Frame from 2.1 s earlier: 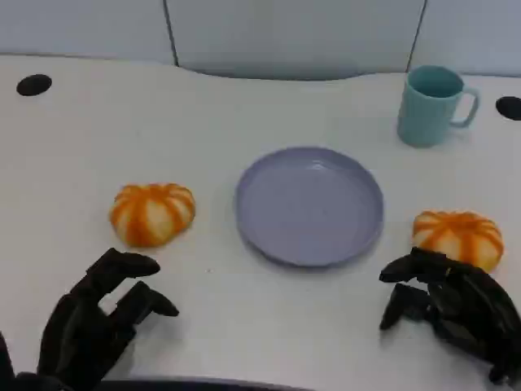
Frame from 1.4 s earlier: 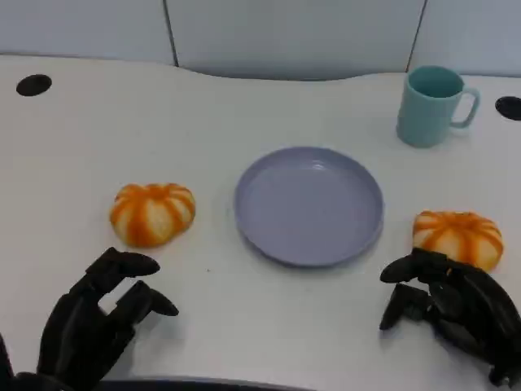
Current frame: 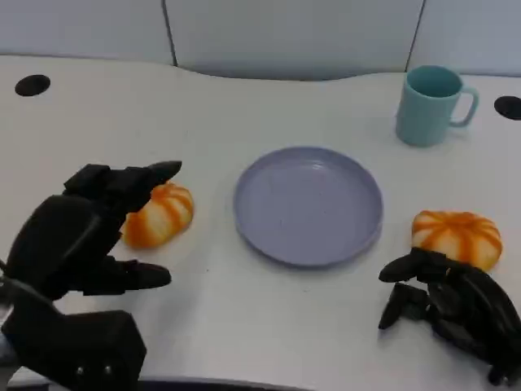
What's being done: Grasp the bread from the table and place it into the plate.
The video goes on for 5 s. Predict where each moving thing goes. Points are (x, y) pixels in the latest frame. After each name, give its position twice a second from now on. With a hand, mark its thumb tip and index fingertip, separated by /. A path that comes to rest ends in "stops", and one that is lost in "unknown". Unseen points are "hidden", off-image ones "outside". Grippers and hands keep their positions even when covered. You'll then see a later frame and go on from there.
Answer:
orange-striped bread roll: (152, 214) (152, 214) (152, 214) (152, 214) (152, 214) (152, 214) (153, 217) (154, 228) (152, 227) (159, 209) (191, 175)
left robot hand: (168, 278)/(180, 165) (163, 264)/(172, 168) (157, 251)/(164, 172) (154, 240)/(159, 176) (156, 241)/(164, 181) (158, 242)/(169, 186) (161, 242)/(173, 193) (164, 242)/(173, 204) (161, 242)/(171, 205) (168, 229)/(175, 194) (200, 199)/(205, 166)
right robot hand: (381, 327)/(380, 278) (381, 328)/(380, 279) (382, 330)/(381, 281) (382, 331)/(381, 282) (383, 335)/(383, 285) (385, 338)/(384, 288) (386, 341)/(386, 291) (386, 342)/(388, 291) (386, 341)/(388, 290) (386, 338)/(387, 285) (384, 335)/(385, 283)

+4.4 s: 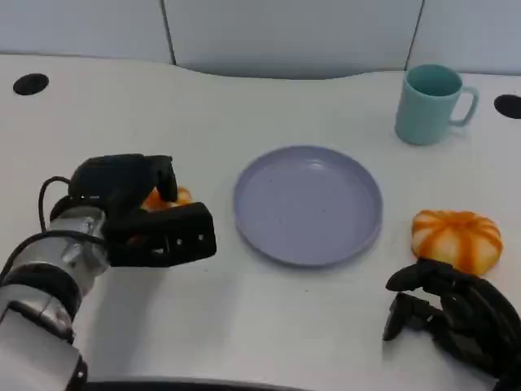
orange-striped bread roll: (153, 216) (185, 182) (216, 148) (261, 134) (299, 163) (301, 186) (293, 208) (290, 217) stops
left robot hand: (162, 235)/(169, 200) (193, 205)/(199, 171) (225, 176)/(229, 143) (269, 165)/(274, 134) (302, 191)/(312, 164) (305, 209)/(322, 177) (301, 219)/(330, 170) (300, 215)/(332, 146) (295, 198)/(319, 115) (263, 192)/(276, 108) (212, 205)/(218, 123)
right robot hand: (386, 338)/(388, 286) (385, 336)/(386, 284) (383, 333)/(384, 282) (380, 330)/(381, 278) (375, 332)/(375, 281) (374, 332)/(374, 282) (374, 334)/(374, 284) (374, 335)/(374, 284) (372, 334)/(373, 284) (373, 332)/(374, 281) (374, 328)/(376, 275)

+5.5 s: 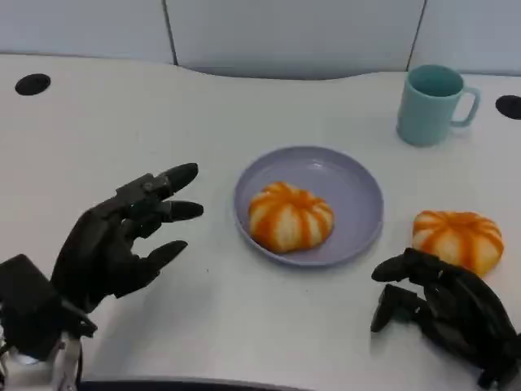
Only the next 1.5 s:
left robot hand: (186, 244)/(197, 167) (193, 270)/(184, 216) (184, 291)/(169, 242) (175, 311)/(154, 268)

